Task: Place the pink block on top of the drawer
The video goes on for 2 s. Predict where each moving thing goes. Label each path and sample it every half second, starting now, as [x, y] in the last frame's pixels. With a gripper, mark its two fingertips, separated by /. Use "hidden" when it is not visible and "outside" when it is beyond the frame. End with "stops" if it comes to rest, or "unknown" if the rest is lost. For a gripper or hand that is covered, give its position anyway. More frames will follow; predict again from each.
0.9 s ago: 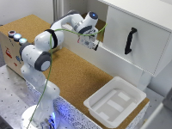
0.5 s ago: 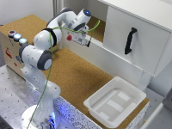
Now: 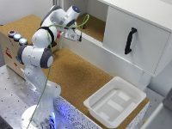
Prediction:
gripper: [62, 34]/[58, 33] [55, 30]/[51, 30] [48, 29]/[45, 30] [43, 31]/[40, 32] [39, 33]/[36, 35]

